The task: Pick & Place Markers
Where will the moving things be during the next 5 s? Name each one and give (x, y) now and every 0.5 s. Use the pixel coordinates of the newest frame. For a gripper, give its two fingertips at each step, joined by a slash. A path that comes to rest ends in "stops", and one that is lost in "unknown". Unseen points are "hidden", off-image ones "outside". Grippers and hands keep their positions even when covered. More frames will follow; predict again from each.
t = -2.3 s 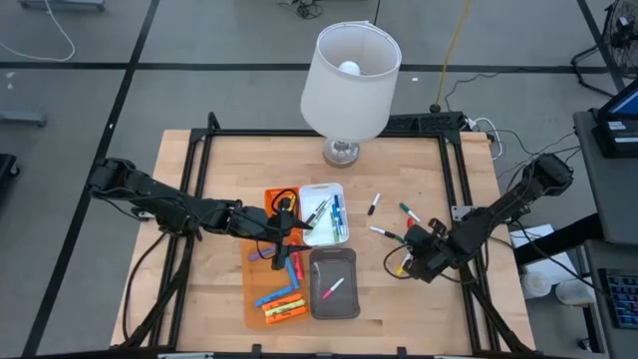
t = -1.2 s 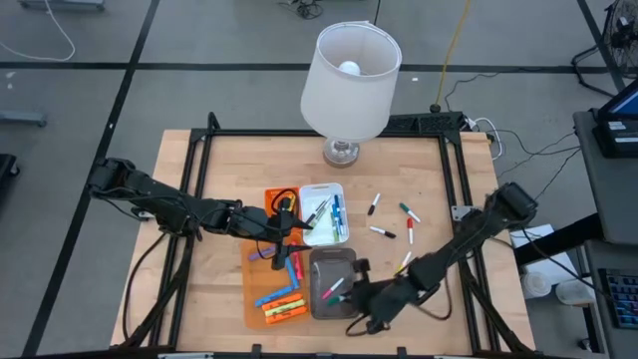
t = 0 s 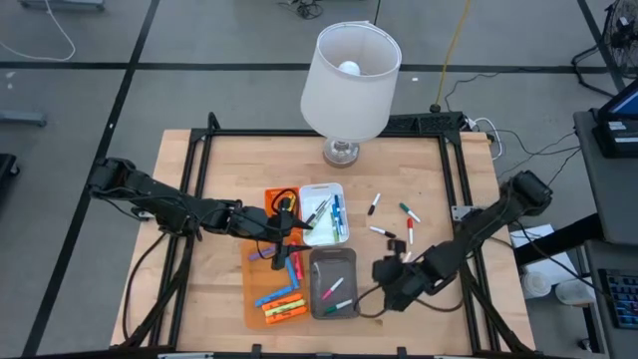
green-capped white marker: (410, 211) (410, 211) (410, 211) (409, 212) (401, 214) (386, 222) (379, 240) (358, 268) (342, 291) (342, 293) (340, 288)
robot's right gripper: (375, 279)/(375, 272) (392, 230)/(395, 225) (407, 212)/(411, 209) (406, 214)/(410, 211) (403, 209)/(404, 208) (376, 226)/(376, 224) (374, 242)/(374, 240) (353, 277)/(352, 275) (339, 293)/(339, 290) (340, 297)/(338, 288) (370, 269)/(371, 259)

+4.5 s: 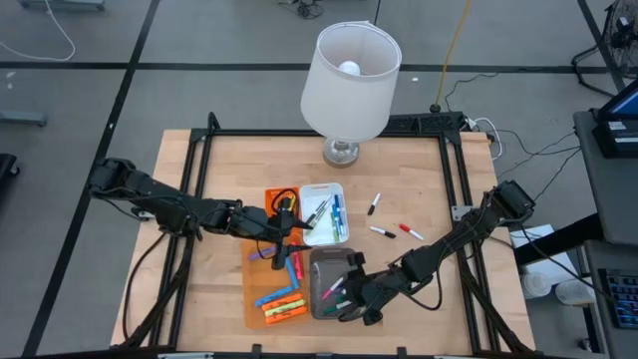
red-capped white marker: (411, 231) (411, 231) (411, 231) (411, 231) (396, 239) (377, 249) (355, 275) (345, 291) (340, 303) stops
robot's right gripper: (340, 297)/(338, 288) (370, 269)/(371, 259) (406, 234)/(411, 228) (409, 235)/(413, 229) (408, 233)/(408, 232) (374, 250)/(374, 249) (346, 285)/(346, 284) (339, 299)/(338, 296) (340, 303)/(338, 296) (369, 298)/(368, 289) (401, 274)/(403, 267)

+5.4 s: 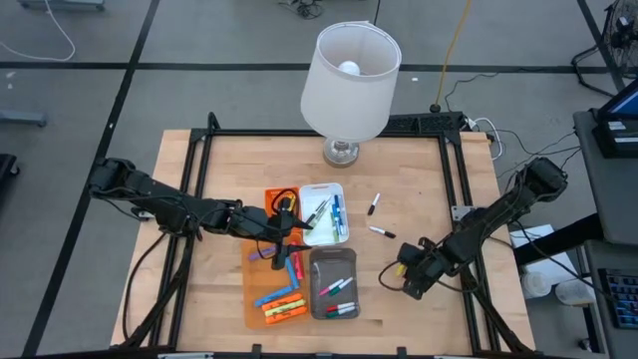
yellow-capped white marker: (404, 263) (403, 263) (402, 263) (403, 262) (396, 265) (378, 274) (361, 285) (351, 293) (342, 301) stops
robot's left gripper: (312, 228)/(311, 247) (312, 228)/(311, 247) (312, 228)/(311, 247) (312, 228)/(311, 247) (313, 228)/(311, 247) (315, 229)/(314, 247) (316, 226)/(316, 245) (316, 228)/(316, 246) (312, 225)/(312, 243) (277, 223)/(275, 242) (267, 212)/(266, 231)
robot's right gripper: (403, 278)/(406, 272) (395, 277)/(397, 271) (389, 274)/(389, 267) (399, 267)/(401, 262) (404, 260)/(404, 259) (375, 274)/(375, 273) (342, 293)/(342, 291) (335, 293)/(334, 290) (340, 294)/(338, 283) (352, 286)/(350, 272) (381, 235)/(384, 225)

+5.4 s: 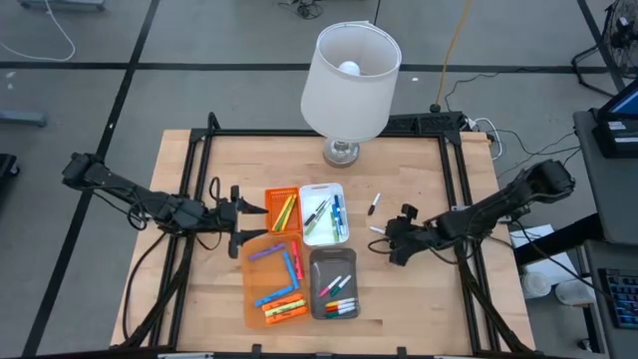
black-capped white marker: (383, 231) (382, 233) (382, 238) (369, 259) (348, 281) (337, 294) stops
robot's right gripper: (382, 238)/(385, 229) (385, 238)/(387, 230) (385, 242)/(385, 241) (368, 262)/(368, 260) (346, 287)/(345, 286) (339, 298)/(338, 294) (340, 297)/(338, 291) (355, 271)/(354, 263) (374, 240)/(377, 231) (370, 209)/(373, 196) (371, 197)/(375, 187)

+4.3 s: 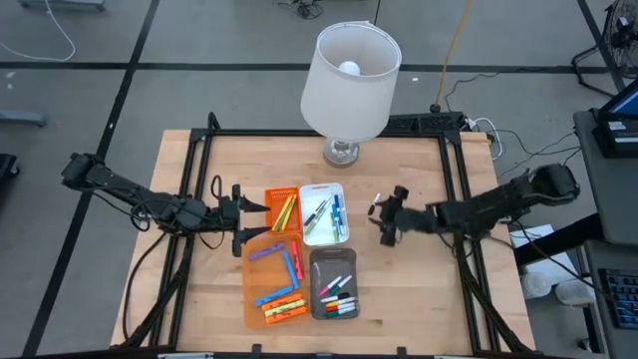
black-capped white marker: (374, 204) (374, 204) (379, 205) (381, 221) (381, 222) (380, 220) (373, 237) (367, 254) (349, 270) (332, 277) (326, 272)
robot's right gripper: (369, 219)/(373, 206) (372, 200)/(375, 190) (371, 207)/(374, 198) (381, 218)/(382, 208) (378, 228)/(378, 218) (376, 230)/(377, 226) (362, 236)/(362, 234) (362, 246)/(362, 244) (335, 289)/(335, 287) (330, 289)/(329, 281) (357, 294)/(354, 285)

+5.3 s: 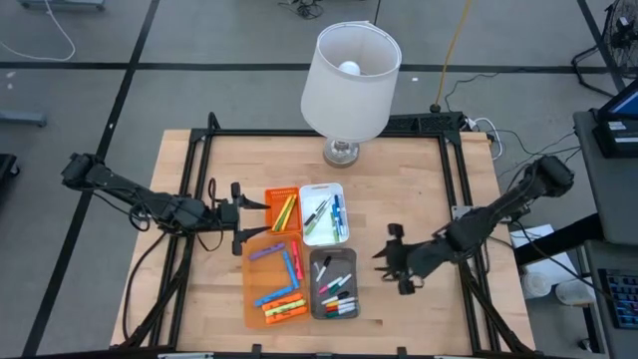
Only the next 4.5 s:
robot's left gripper: (271, 208)/(272, 227) (270, 212)/(271, 230) (258, 204)/(259, 221) (255, 205)/(256, 222) (255, 204)/(256, 221) (255, 205)/(256, 222) (255, 205)/(255, 222) (255, 197)/(257, 212) stops
robot's right gripper: (373, 269)/(372, 260) (393, 261)/(389, 253) (402, 261)/(397, 254) (406, 262)/(401, 254) (412, 261)/(407, 253) (402, 235)/(400, 227) stops

